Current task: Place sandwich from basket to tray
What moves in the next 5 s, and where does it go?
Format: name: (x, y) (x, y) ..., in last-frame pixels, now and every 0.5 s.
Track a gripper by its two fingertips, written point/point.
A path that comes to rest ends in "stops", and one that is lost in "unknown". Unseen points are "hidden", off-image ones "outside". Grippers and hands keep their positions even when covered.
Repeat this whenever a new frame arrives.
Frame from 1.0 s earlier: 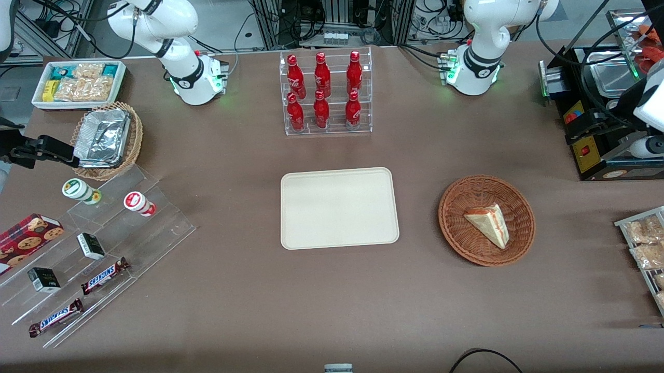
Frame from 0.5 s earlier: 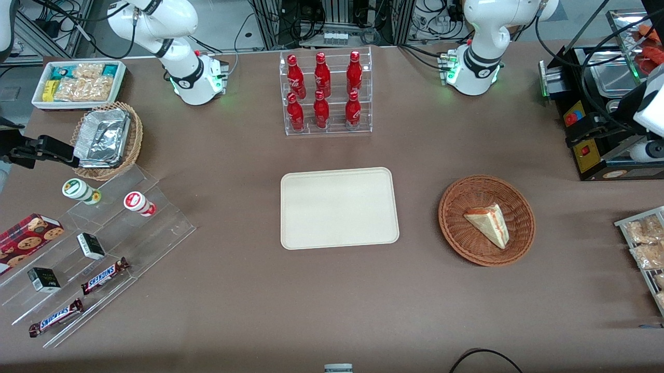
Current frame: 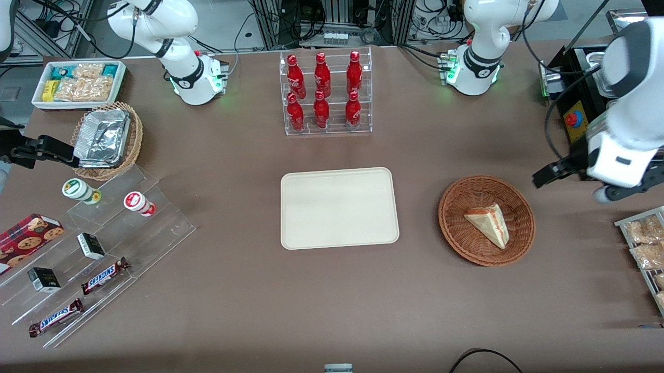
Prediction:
triangular sandwich: (490, 224) (490, 224) (490, 224) (490, 224) (490, 224) (490, 224) (490, 225) (492, 221) (468, 194) (391, 191) (359, 203)
gripper: (538, 184)/(571, 170) (516, 203)/(541, 186) (503, 206)/(524, 188) (496, 216)/(514, 198) (489, 220)/(507, 203) (483, 222)/(501, 205) (483, 222)/(492, 213) (493, 217)/(498, 213) (462, 181)/(468, 178) (382, 176)/(388, 175) (348, 194)/(353, 193)

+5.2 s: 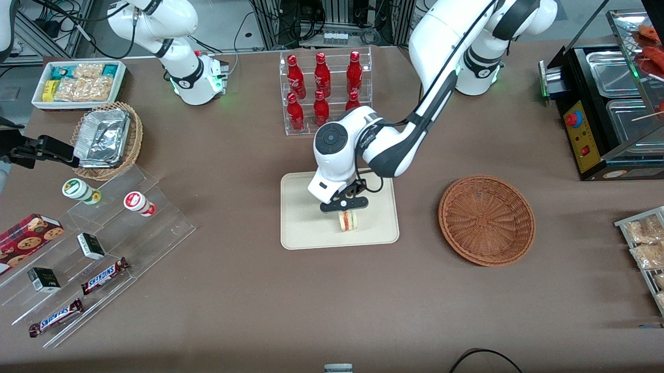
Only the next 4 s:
gripper: (343, 198)/(348, 197) (336, 198)/(342, 198) (332, 200)/(346, 198) (334, 200)/(364, 194) (399, 197)/(433, 185) (491, 172)/(531, 164) (530, 152)/(573, 149) (546, 138)/(589, 138) (558, 141)/(602, 141)

